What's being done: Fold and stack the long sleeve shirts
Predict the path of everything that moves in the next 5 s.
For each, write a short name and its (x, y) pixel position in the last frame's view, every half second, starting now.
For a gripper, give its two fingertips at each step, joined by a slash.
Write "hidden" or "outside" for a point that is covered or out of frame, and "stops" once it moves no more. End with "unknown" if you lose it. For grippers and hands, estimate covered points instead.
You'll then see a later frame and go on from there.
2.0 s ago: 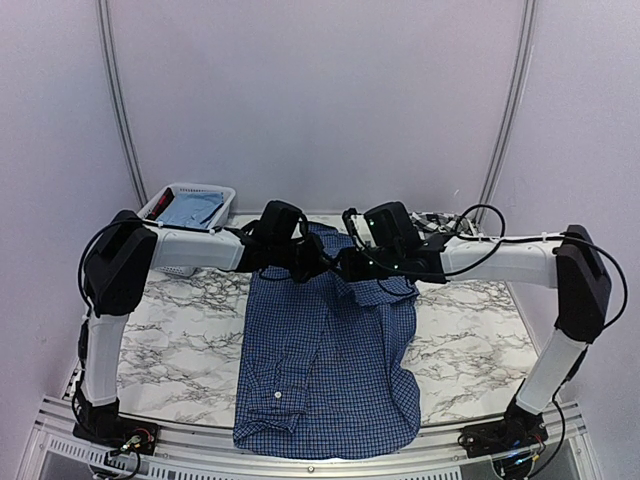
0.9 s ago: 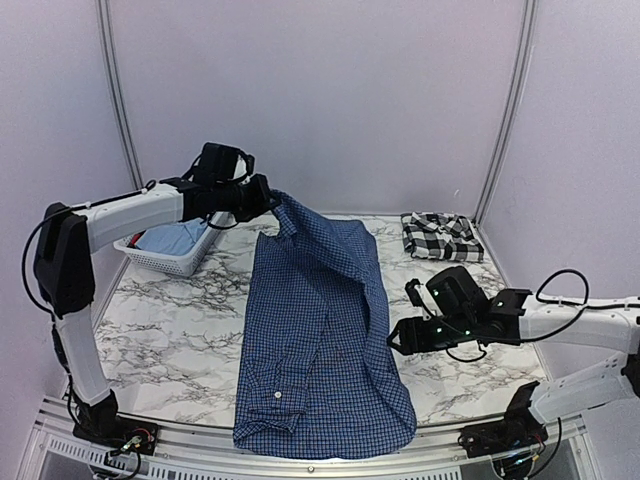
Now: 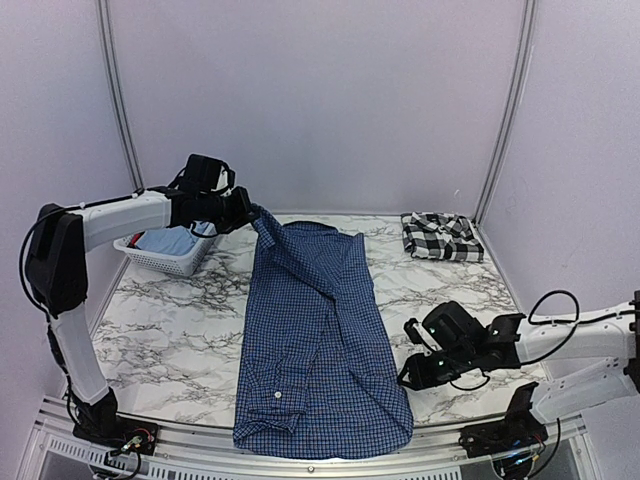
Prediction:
robot's right gripper: (398, 381)/(409, 379) (398, 392)/(406, 389) (399, 392)/(402, 391) (396, 386)/(396, 386) (391, 365)/(393, 365) (382, 383)/(383, 382) (364, 399)/(367, 397) (373, 383)/(381, 379) (358, 409)/(364, 403) (354, 408)/(364, 399) (361, 415)/(375, 402)

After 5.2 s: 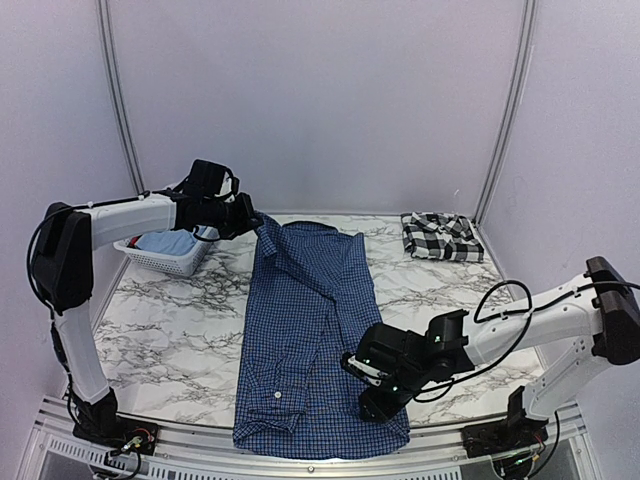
robot's left gripper: (262, 222)/(262, 222) (273, 209)/(273, 209) (284, 172)/(284, 172) (277, 172)/(277, 172) (261, 182)/(261, 182) (255, 186)/(255, 186) (254, 187)/(254, 187) (264, 190)/(264, 190) (318, 250)/(318, 250) (327, 310)/(340, 321) (305, 274)/(320, 280)
robot's right gripper: (362, 418)/(373, 408) (362, 411)/(362, 411) (357, 408)/(357, 408) (348, 415)/(348, 415) (335, 415)/(335, 415) (332, 416)/(332, 416) (330, 419)/(330, 419) (314, 419)/(329, 407) (366, 309)/(389, 307) (376, 311)/(399, 310) (372, 313)/(395, 311)

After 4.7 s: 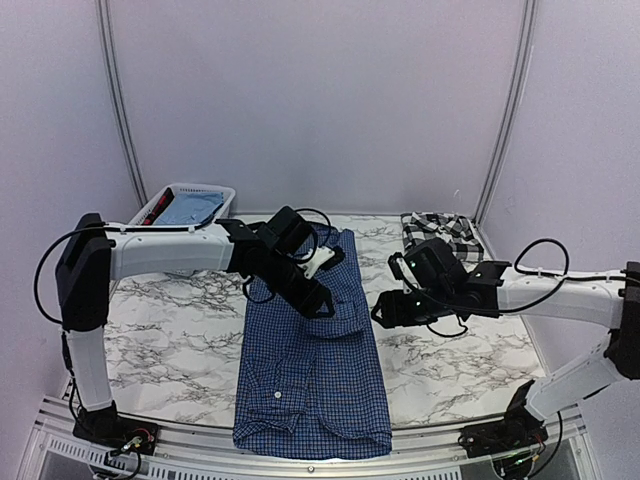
robot's left gripper: (316, 301)/(332, 313) (311, 282)/(324, 287) (298, 306)/(312, 309) (306, 318)/(320, 317) (315, 327)/(318, 326) (322, 315)/(322, 315) (327, 321)/(327, 321) (299, 301)/(313, 300) (286, 277)/(298, 274) (294, 279)/(301, 277) (298, 276)/(298, 276)
robot's right gripper: (373, 314)/(396, 313) (373, 311)/(397, 309) (367, 317)/(388, 315) (353, 322)/(368, 322) (356, 321)/(361, 321) (359, 323)/(359, 323) (356, 326)/(356, 326) (354, 315)/(364, 313) (335, 317)/(350, 312) (339, 317)/(350, 313) (346, 320)/(346, 320)

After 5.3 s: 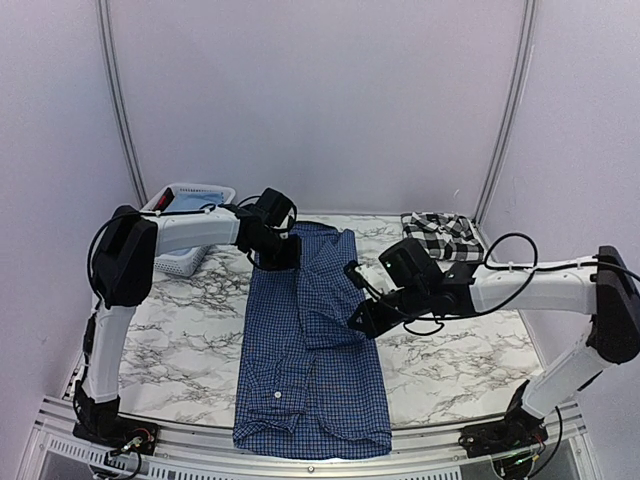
robot's left gripper: (297, 265)/(297, 265) (289, 267)/(299, 265) (278, 280)/(289, 279) (301, 356)/(311, 355) (305, 375)/(318, 371) (306, 382)/(318, 376) (310, 381)/(318, 377) (316, 381)/(316, 381) (321, 391)/(321, 391) (318, 399)/(318, 399) (316, 399)/(316, 399)
robot's right gripper: (348, 326)/(348, 326) (351, 373)/(357, 368) (338, 355)/(352, 345) (358, 372)/(368, 370) (357, 384)/(368, 384) (351, 388)/(361, 389) (346, 386)/(355, 388) (352, 386)/(352, 387) (359, 385)/(359, 385) (360, 401)/(360, 401) (358, 394)/(358, 394)

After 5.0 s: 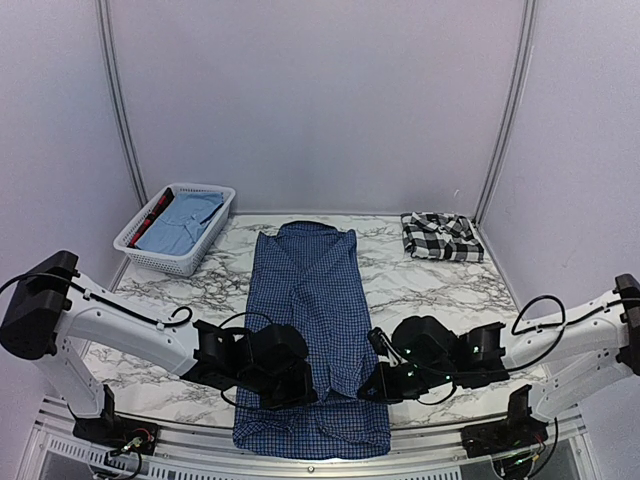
robot's left gripper: (316, 399)/(316, 399) (301, 393)/(314, 390) (239, 405)/(244, 404) (235, 414)/(239, 414) (232, 418)/(236, 417) (236, 426)/(239, 426) (242, 447)/(245, 447) (245, 441)/(249, 441) (232, 400)/(242, 398) (220, 406)/(236, 404) (234, 407)/(250, 404)
robot's right gripper: (358, 394)/(358, 394) (358, 390)/(367, 389) (343, 391)/(351, 389) (275, 381)/(280, 380) (241, 398)/(243, 397) (239, 404)/(240, 404) (239, 404)/(239, 404) (239, 404)/(240, 404) (272, 379)/(279, 378) (363, 381)/(379, 381) (369, 395)/(384, 397)

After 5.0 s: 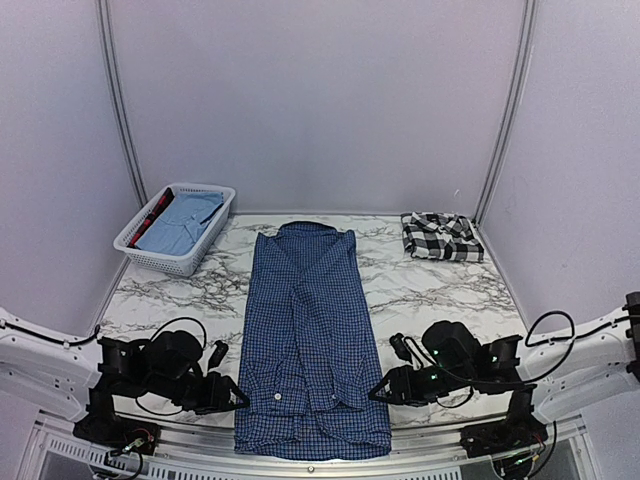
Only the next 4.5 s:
blue checked long sleeve shirt: (311, 347) (311, 347) (310, 346) (310, 346) (309, 340) (308, 324) (307, 308) (306, 294) (305, 281) (304, 275)
robot's left gripper: (233, 407)/(248, 404) (240, 407)/(254, 404) (249, 406)/(261, 404) (251, 407)/(258, 406) (252, 408)/(255, 407) (256, 398)/(256, 398) (257, 343)/(257, 343) (257, 308)/(257, 308) (263, 297)/(263, 297) (260, 289)/(260, 289)
robot's right gripper: (370, 395)/(385, 397) (363, 399)/(375, 401) (361, 399)/(370, 402) (355, 398)/(366, 400) (359, 401)/(359, 401) (358, 391)/(358, 391) (348, 349)/(348, 349) (348, 310)/(348, 310) (344, 290)/(344, 290) (343, 284)/(343, 284)

